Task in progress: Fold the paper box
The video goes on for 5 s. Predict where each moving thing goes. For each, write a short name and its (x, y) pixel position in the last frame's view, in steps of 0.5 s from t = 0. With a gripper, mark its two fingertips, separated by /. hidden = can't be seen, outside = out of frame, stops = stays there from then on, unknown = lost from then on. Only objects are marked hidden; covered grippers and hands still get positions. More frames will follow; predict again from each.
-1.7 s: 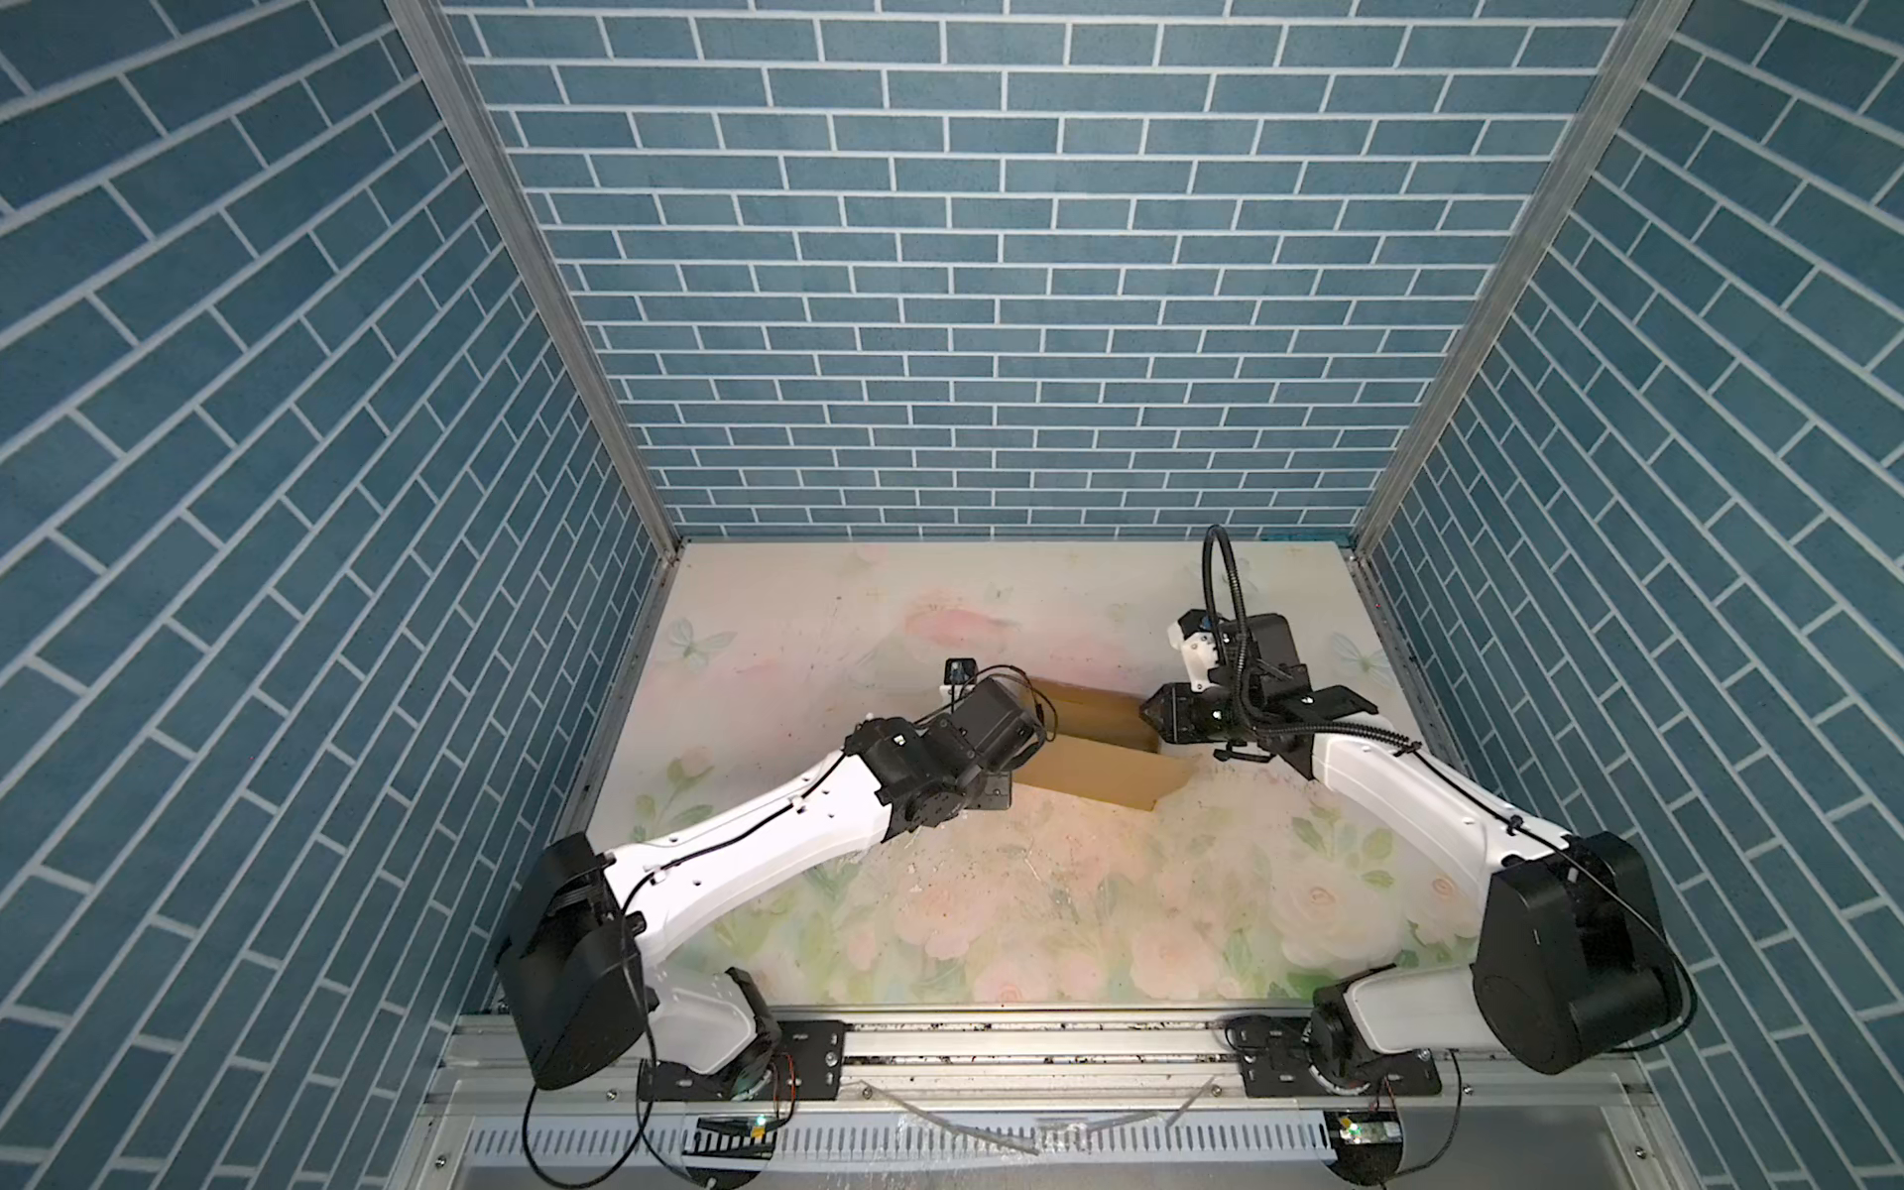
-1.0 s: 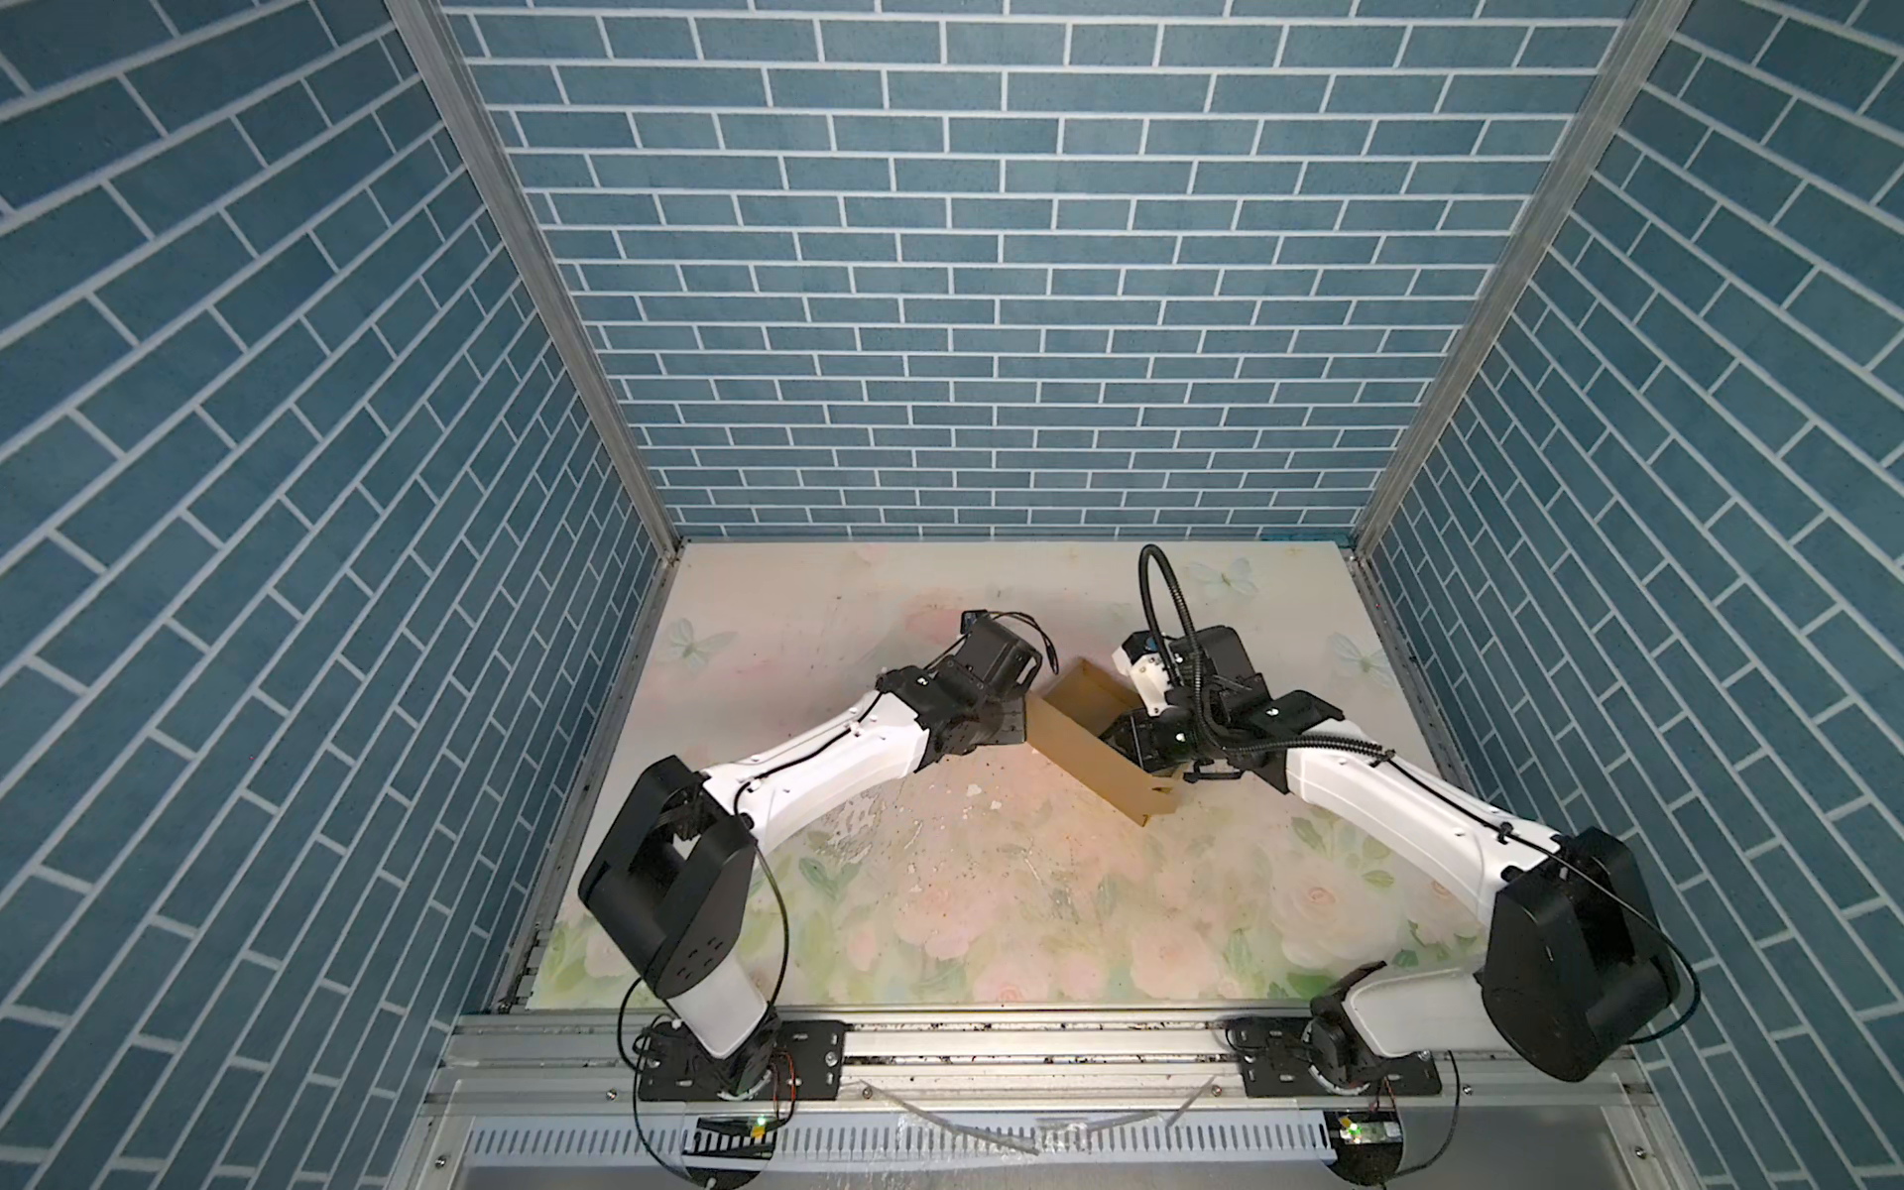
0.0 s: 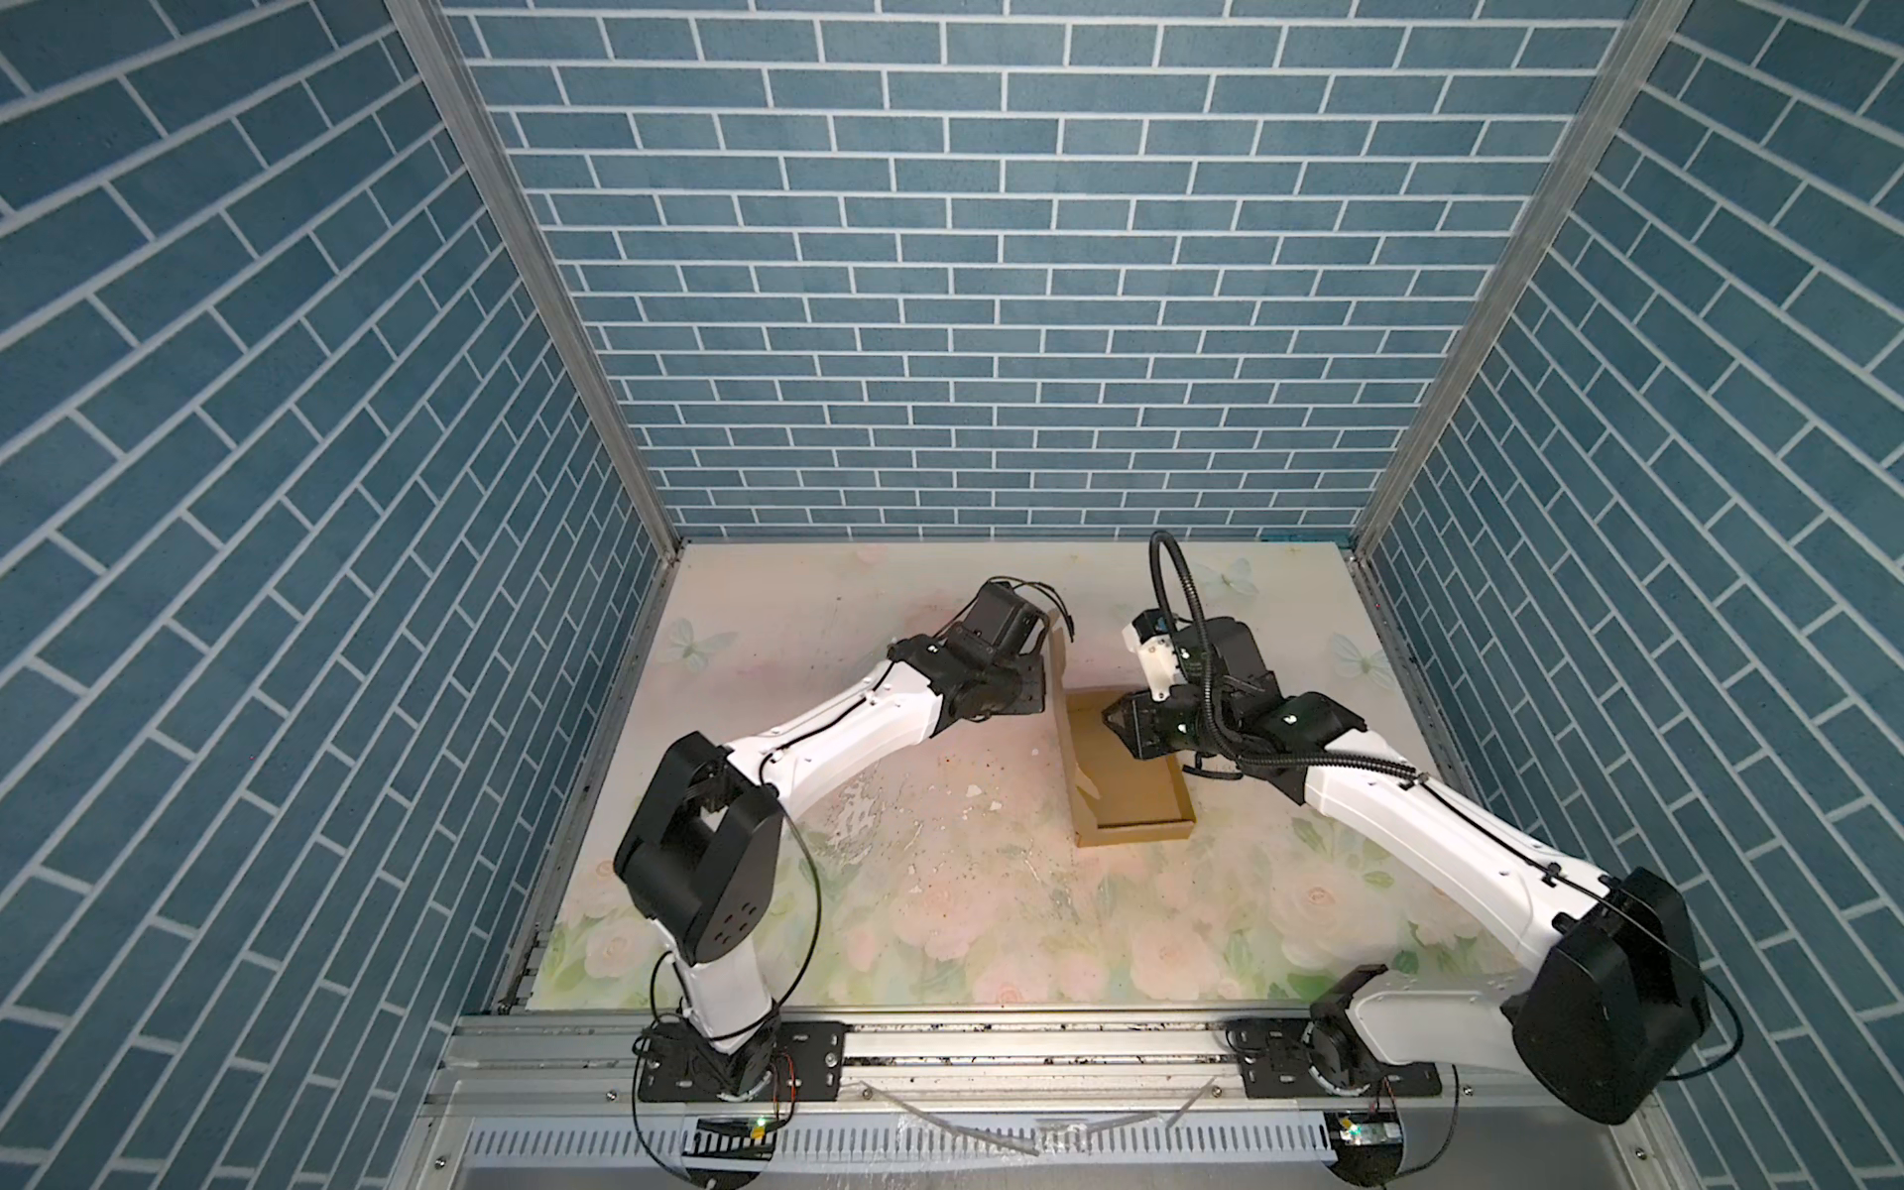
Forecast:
brown cardboard box: (1119, 753) (1111, 754) (1104, 756) (1067, 741) (1054, 735) (1056, 735) (1056, 736) (1056, 737) (1059, 740) stops
robot's left gripper: (1017, 684)/(1033, 684) (1016, 710)/(1032, 710) (1052, 669)/(1067, 668) (1049, 642)/(1063, 641) (1027, 629)/(1043, 628) (959, 634)/(989, 634) (950, 624)/(996, 636) (1023, 642)/(1059, 666) (1041, 665)/(1052, 675) (1046, 663)/(1049, 666) (1058, 672)/(1059, 674)
robot's right gripper: (1103, 716)/(1120, 712) (1090, 773)/(1103, 769) (1052, 760)/(1066, 757) (1019, 738)/(1033, 736) (1017, 740)/(1032, 739) (1108, 727)/(1129, 726) (1131, 735)/(1153, 732) (1144, 736)/(1167, 733) (1159, 737)/(1182, 734) (1165, 734)/(1189, 731) (1177, 732)/(1202, 730)

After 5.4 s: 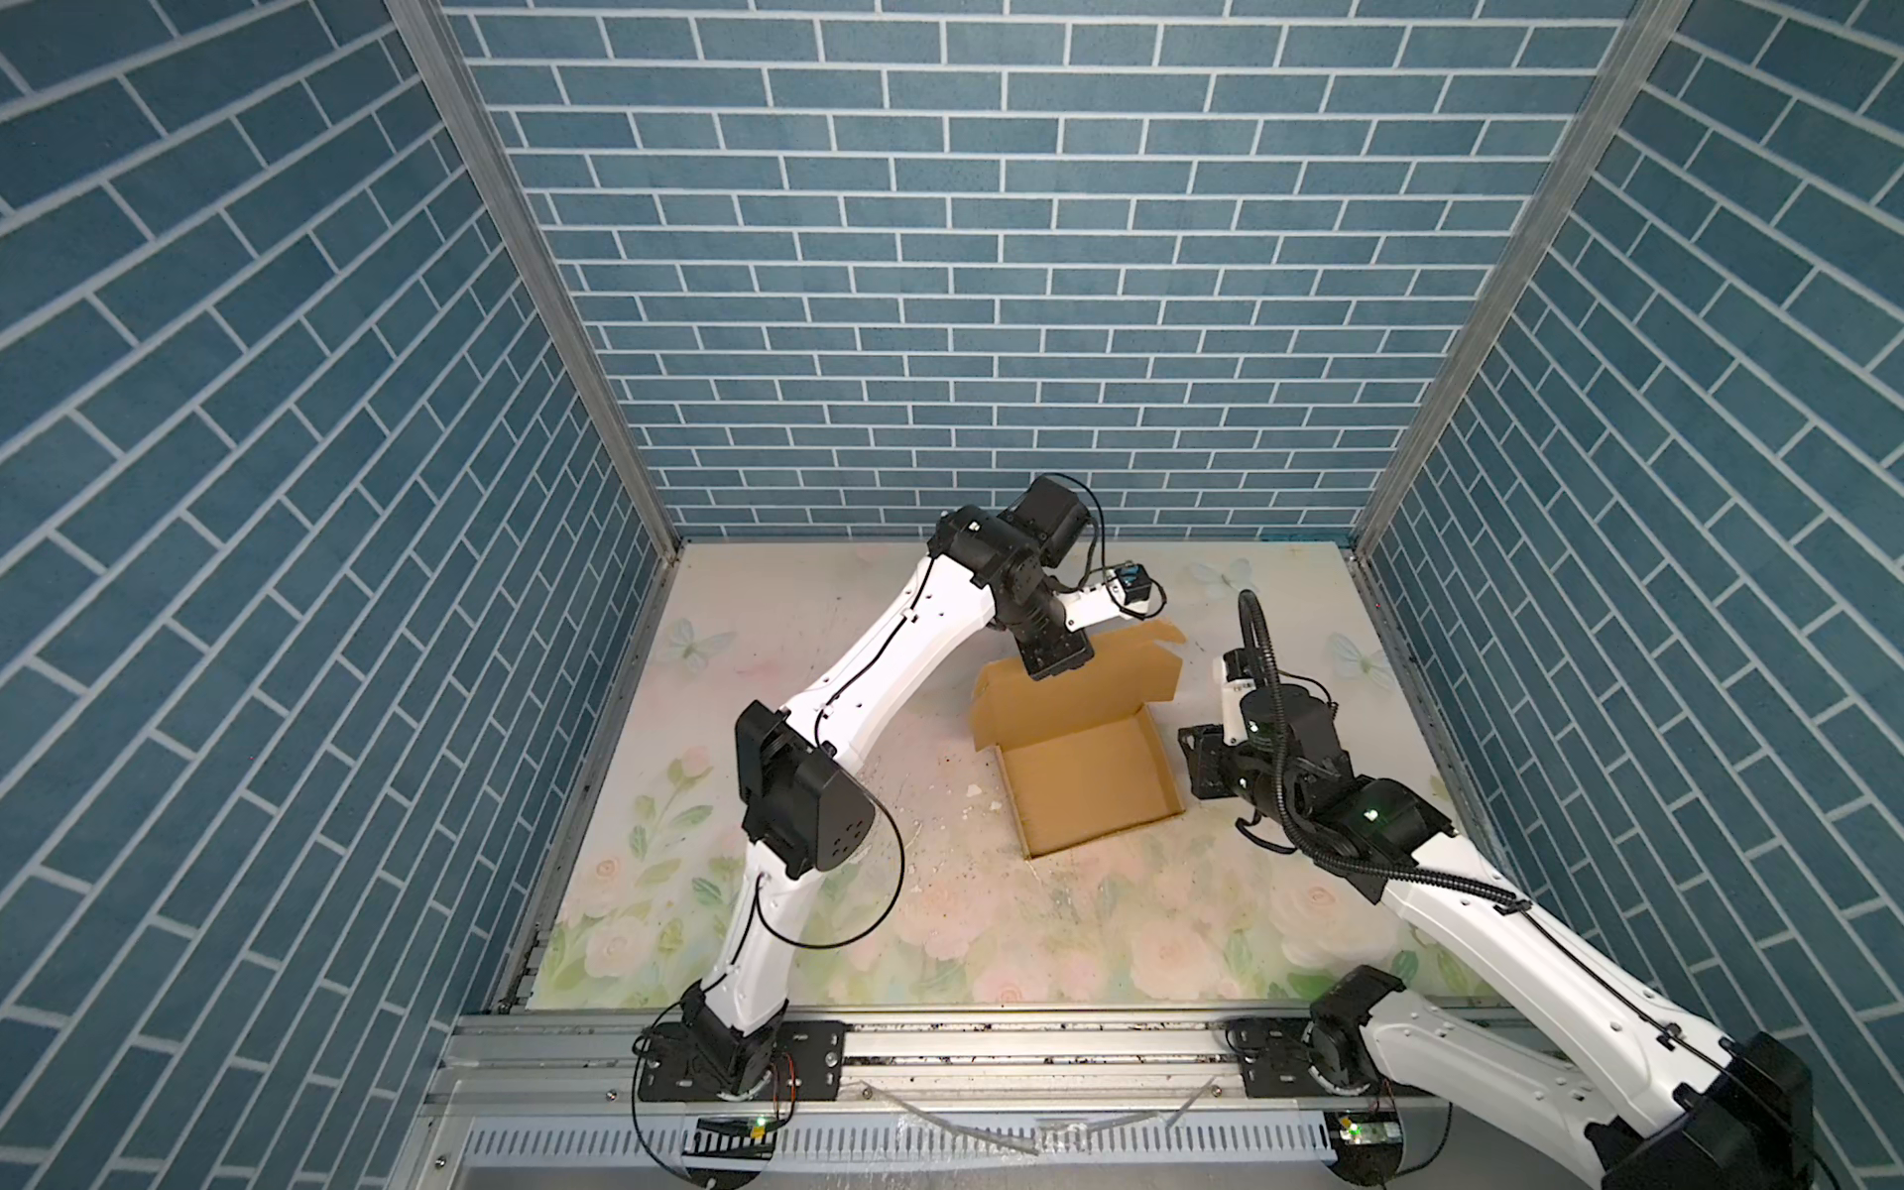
robot's left gripper: (1079, 663)/(1080, 665) (1080, 685)/(1084, 697) (1046, 624)/(1073, 657) (913, 690)/(955, 713) (928, 719)/(967, 738) (954, 721)/(985, 736) (976, 730)/(989, 736) (988, 723)/(995, 726) (992, 699)/(996, 701) (990, 694)/(992, 694) (990, 672)/(992, 673)
robot's right gripper: (1182, 733)/(1207, 732) (1186, 731)/(1212, 730) (1177, 734)/(1210, 732) (1166, 701)/(1197, 696) (1155, 710)/(1181, 704) (1153, 711)/(1171, 706) (1152, 707)/(1161, 705) (1147, 709)/(1155, 706) stops

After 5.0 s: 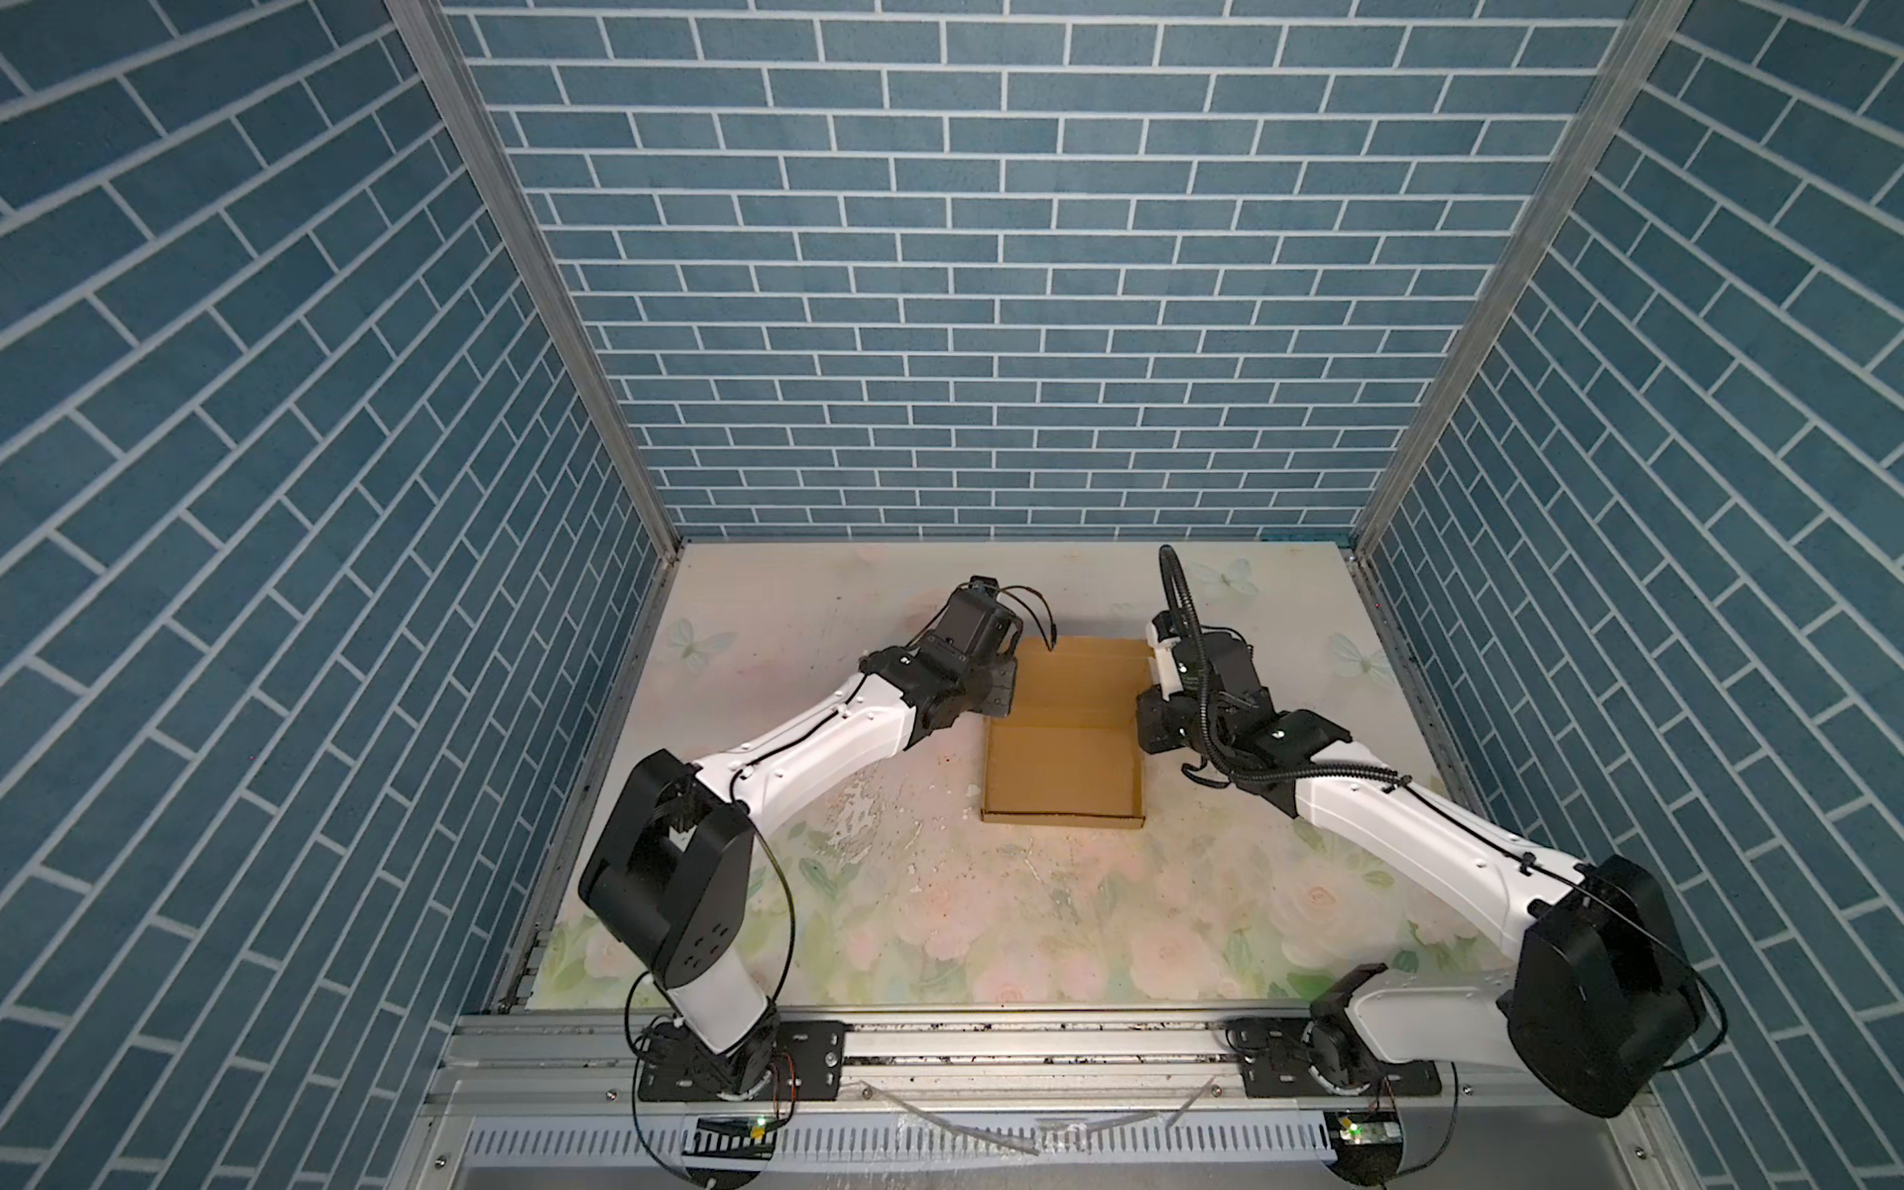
brown cardboard box: (1065, 732) (1060, 734) (1055, 741) (1051, 752) stops
robot's left gripper: (990, 673)/(992, 673) (983, 675)/(986, 675) (977, 683)/(979, 683) (978, 688)/(980, 688) (976, 696)/(978, 696) (977, 703)/(979, 703) stops
robot's right gripper: (1143, 697)/(1144, 697) (1136, 701)/(1137, 701) (1129, 706)/(1130, 706) (1126, 723)/(1129, 722) (1117, 737)/(1126, 736) (1121, 750)/(1128, 749) stops

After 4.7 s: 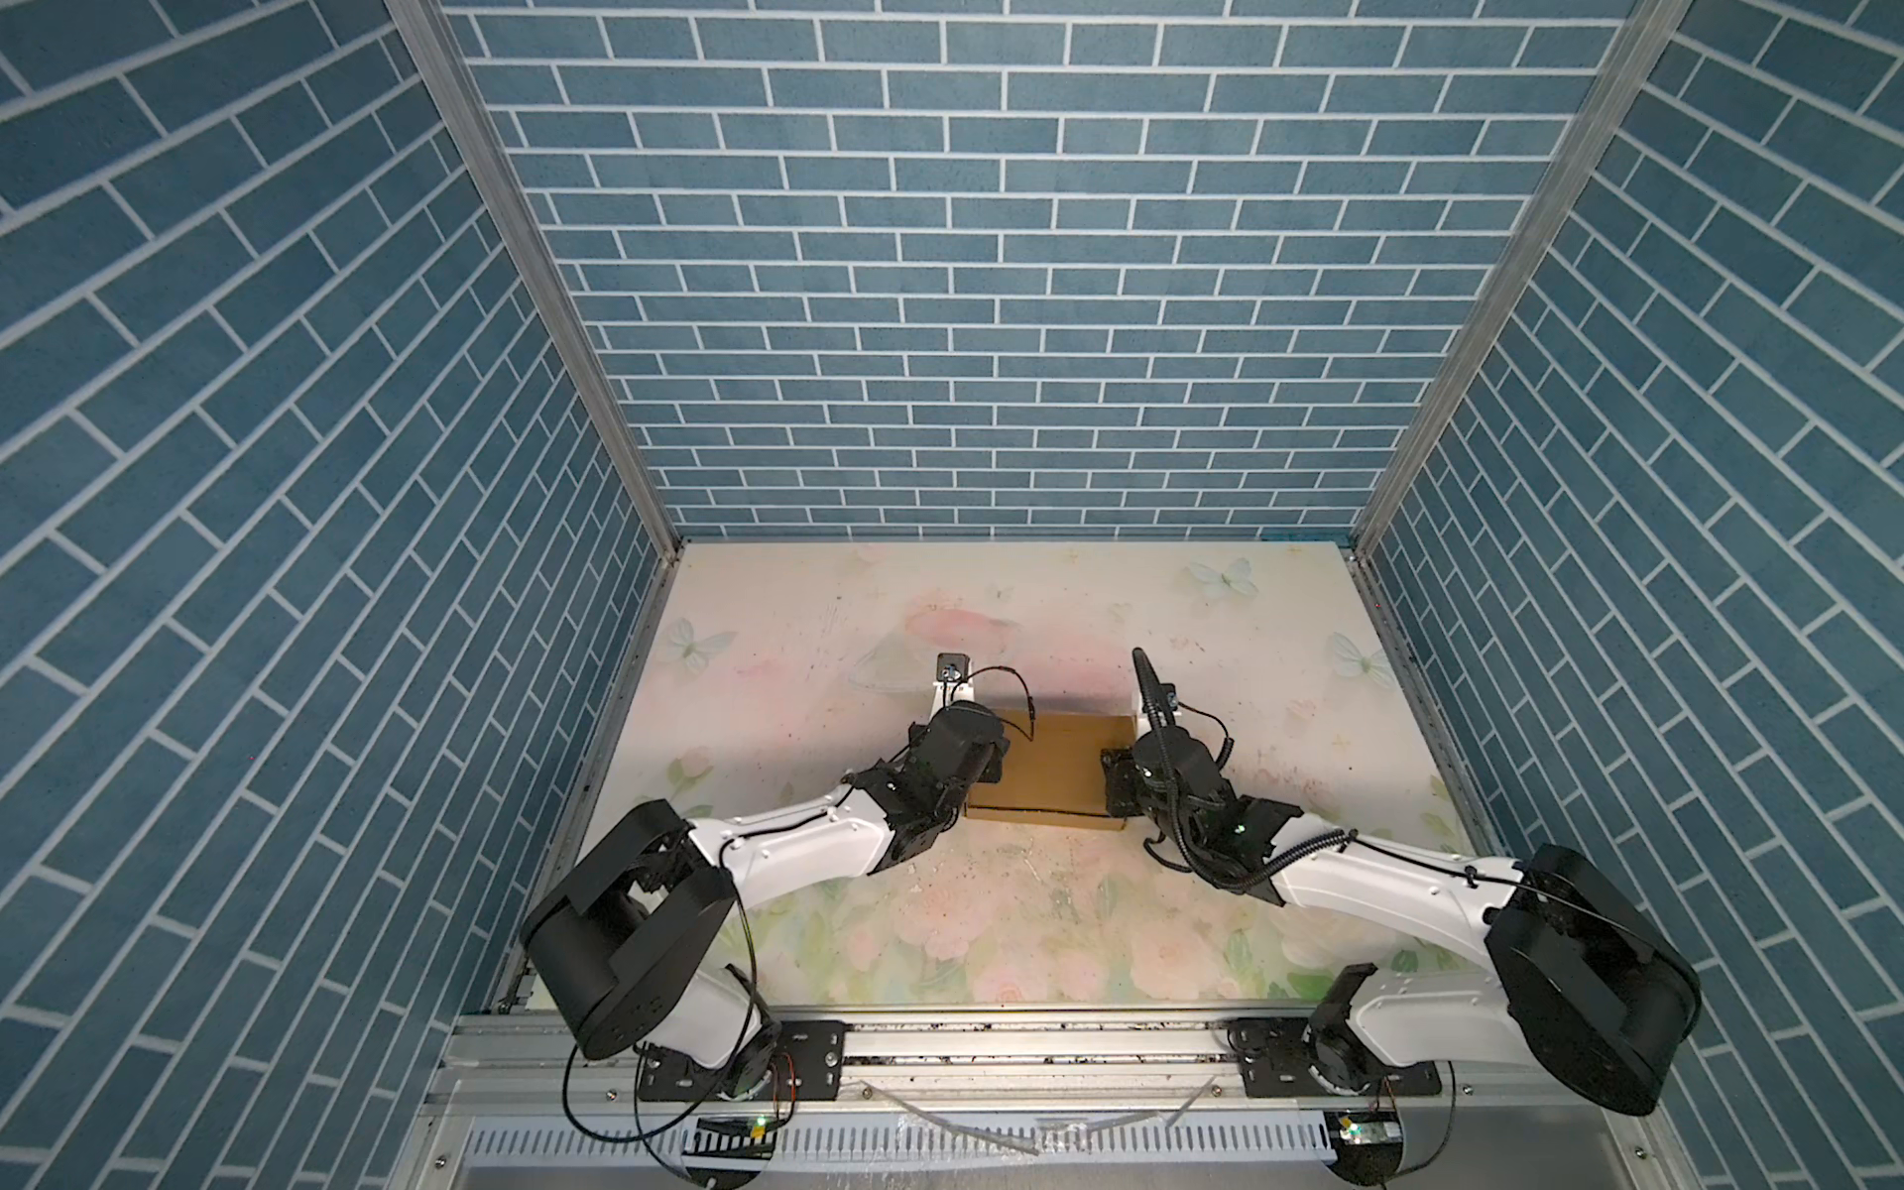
robot's left gripper: (973, 717)/(976, 717) (974, 719)/(978, 719) (970, 718)/(972, 719) (967, 721)/(970, 721) (963, 746)/(967, 746) (956, 755)/(962, 755) (957, 755)/(962, 756) (957, 758)/(963, 758) (964, 759)/(970, 759) (961, 767)/(969, 767) (941, 781)/(953, 782)
robot's right gripper: (1102, 755)/(1127, 754) (1111, 744)/(1137, 743) (1093, 727)/(1116, 726) (1092, 735)/(1114, 734) (1093, 757)/(1121, 755) (1103, 777)/(1132, 772) (1126, 788)/(1154, 782) (1155, 775)/(1180, 772) (1084, 695)/(1104, 693) (1055, 736)/(1071, 734) (1045, 741)/(1061, 738)

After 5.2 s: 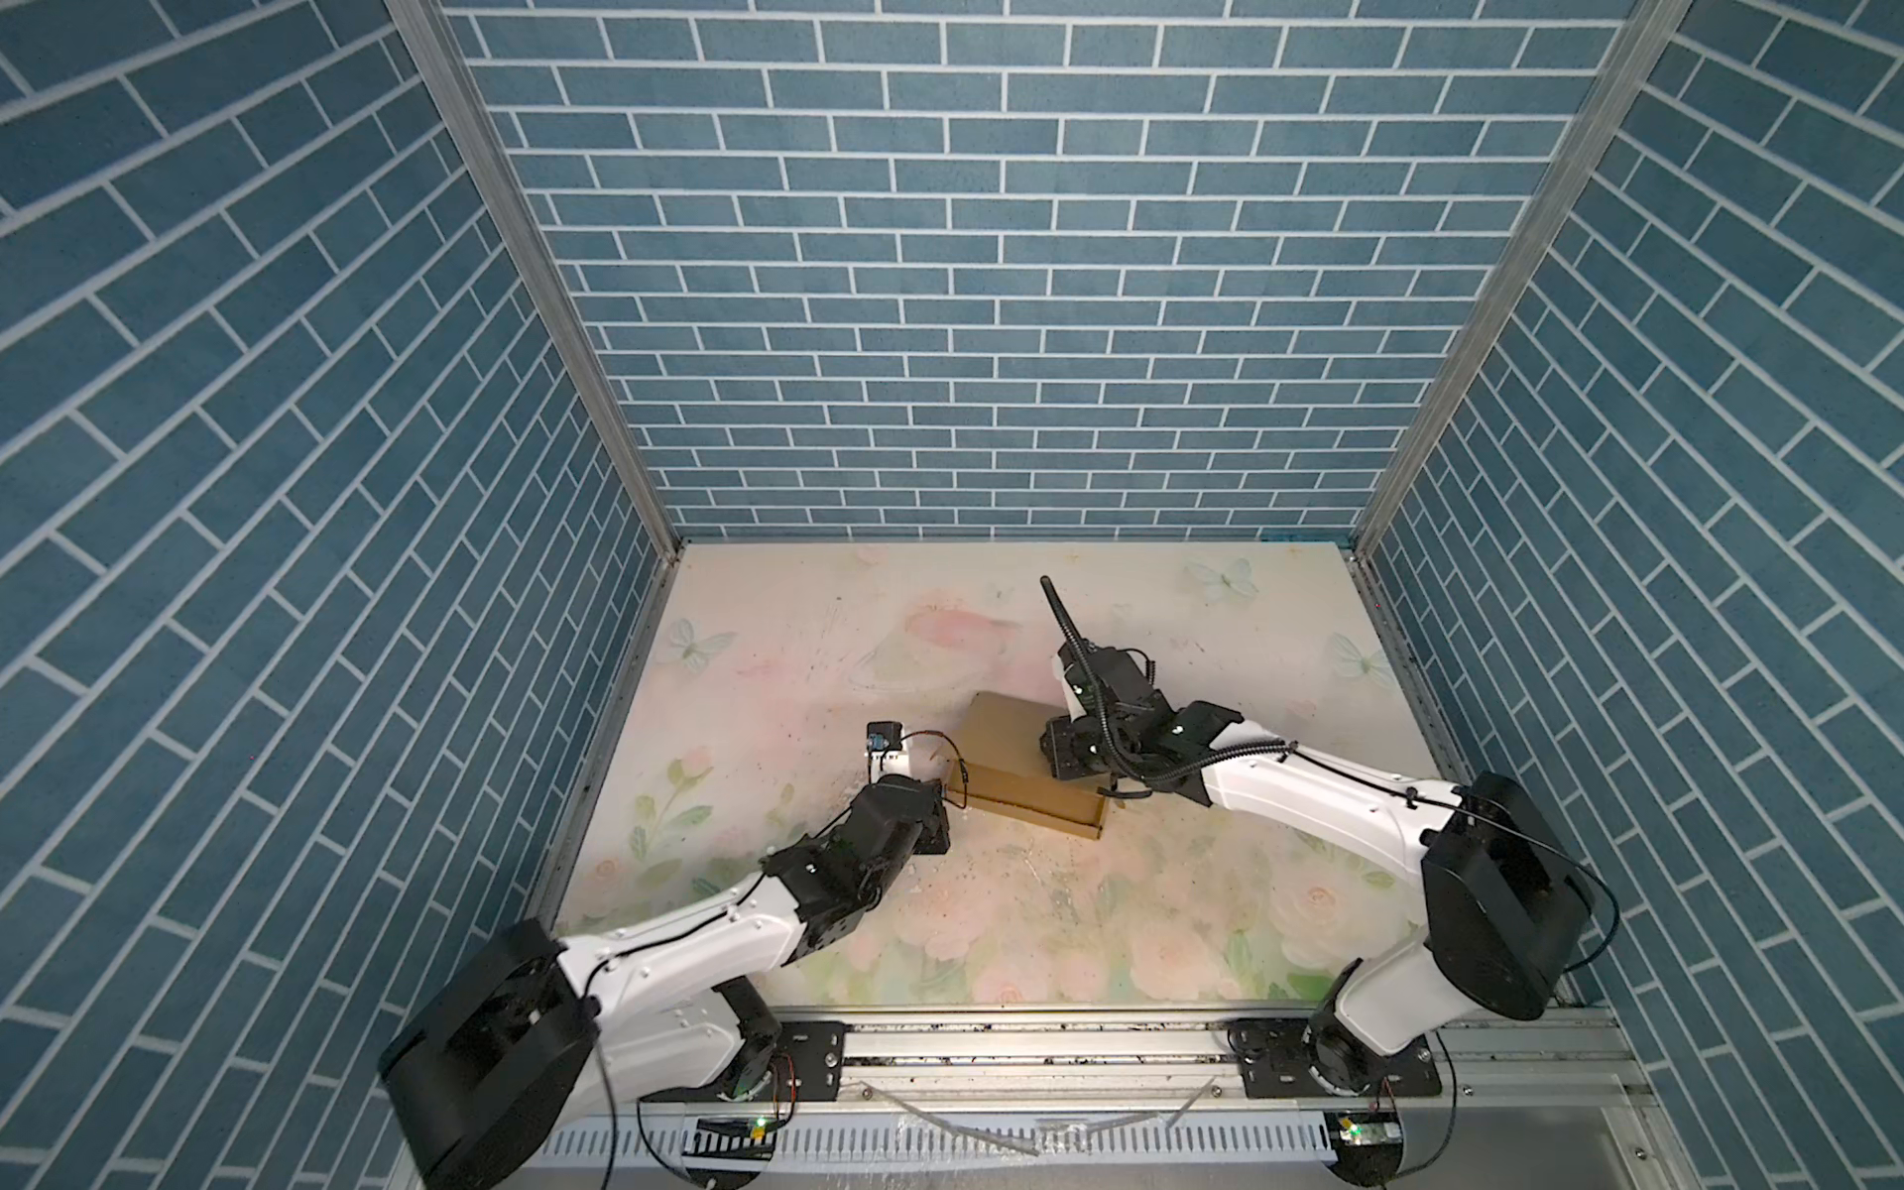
robot's left gripper: (923, 785)/(941, 784) (873, 765)/(909, 762) (911, 762)/(944, 764) (925, 764)/(957, 765) (922, 761)/(955, 763) (932, 747)/(959, 748) (944, 737)/(962, 738) stops
robot's right gripper: (1041, 743)/(1056, 741) (1029, 757)/(1043, 755) (1036, 771)/(1050, 768) (1043, 780)/(1056, 778) (1053, 764)/(1077, 760) (1091, 760)/(1121, 760) (1111, 763)/(1138, 764) (1116, 770)/(1149, 773) (1100, 771)/(1143, 786) (1082, 771)/(1119, 795) (1056, 751)/(1084, 776)

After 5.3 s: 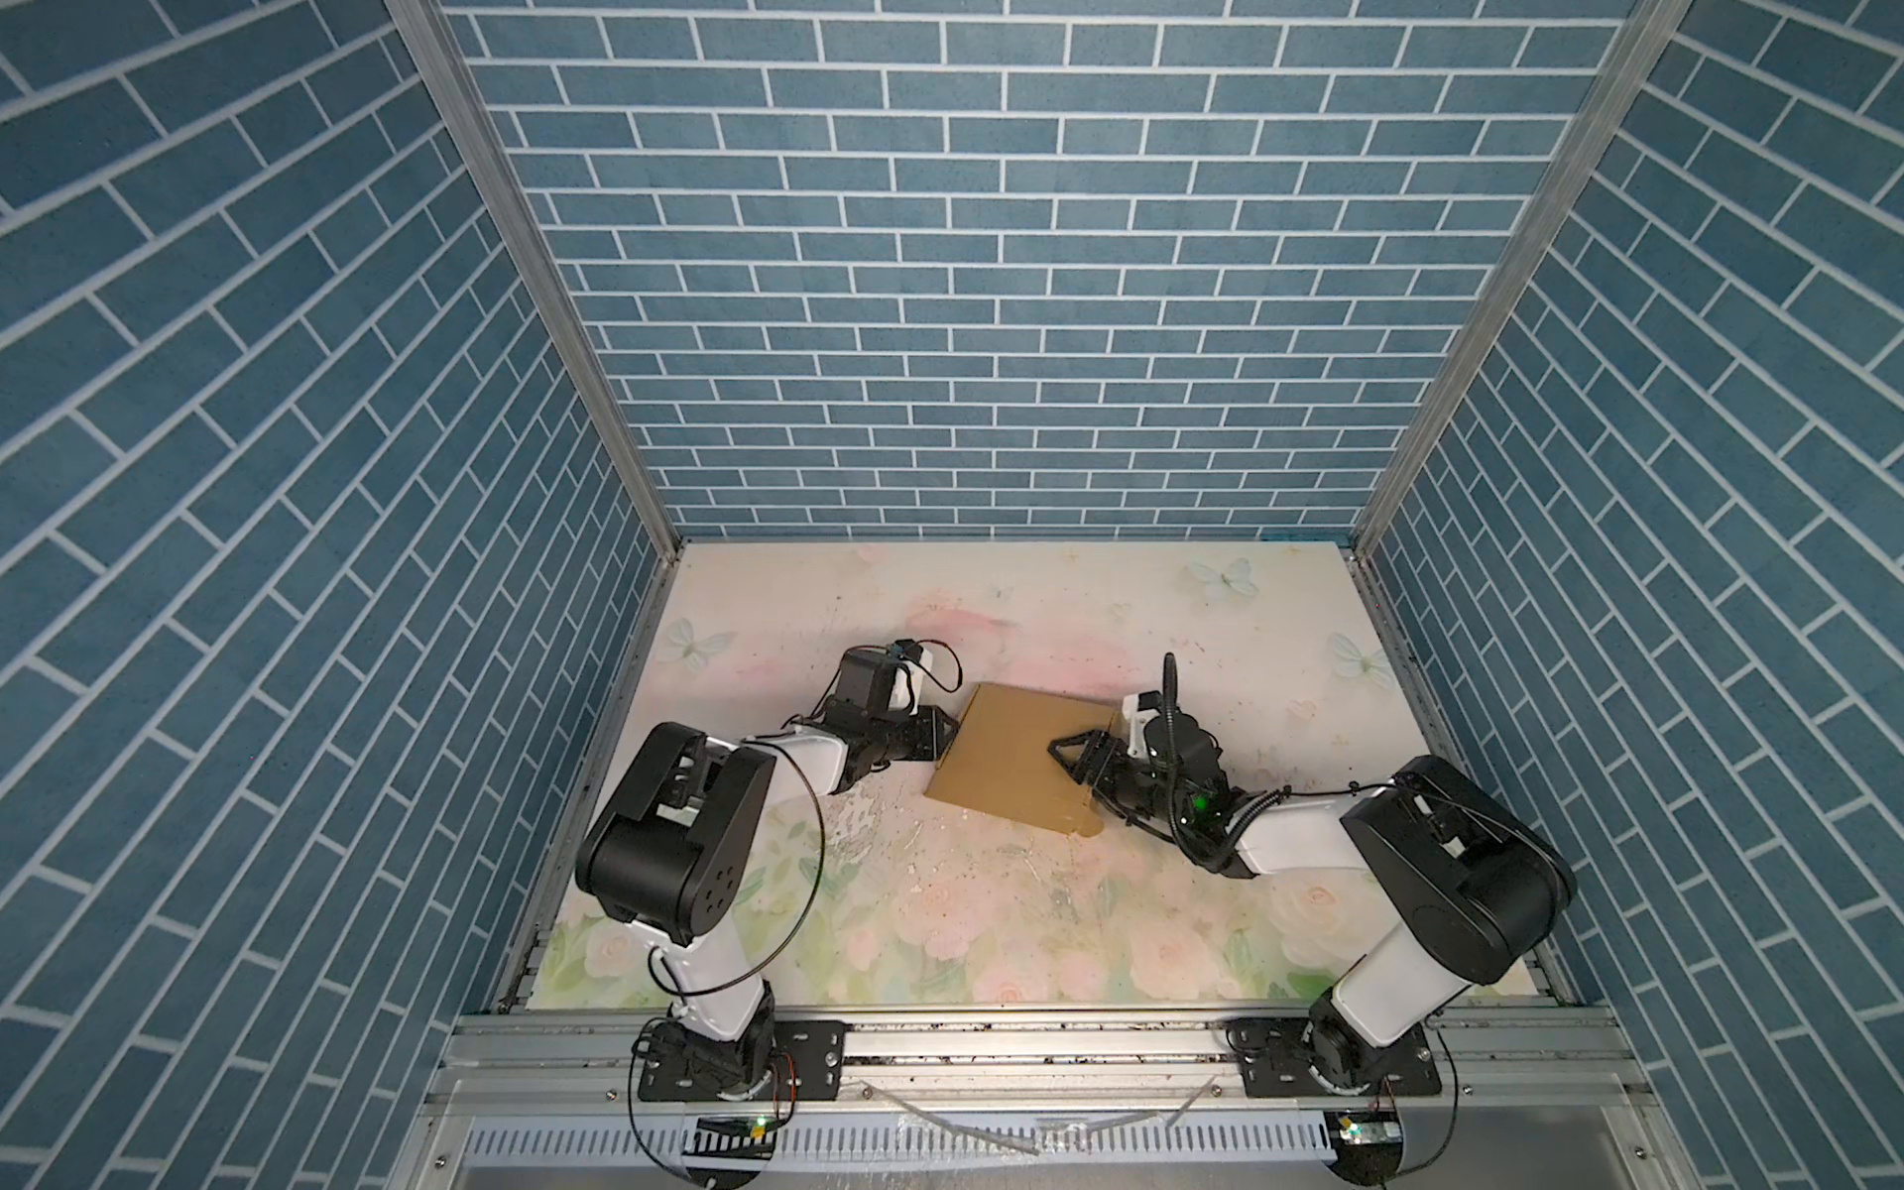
brown cardboard box: (1020, 759) (1017, 745) (1014, 732) (1014, 732) (1017, 732) (1047, 672) (1075, 653) (1101, 644) stops
robot's left gripper: (944, 729)/(957, 729) (940, 721)/(953, 720) (936, 718)/(950, 716) (923, 716)/(951, 711) (904, 635)/(960, 629) (881, 628)/(943, 621) (929, 645)/(972, 638) (970, 652)/(981, 634) (991, 643)/(994, 630) (1039, 640)/(1037, 631) (1058, 641)/(1054, 632)
robot's right gripper: (1051, 747)/(1076, 770) (1038, 723)/(1060, 745) (1035, 720)/(1049, 736) (1036, 720)/(1049, 734) (1040, 718)/(1053, 731) (1074, 655)/(1088, 667) (1102, 632)/(1116, 642) (1125, 614)/(1138, 626) stops

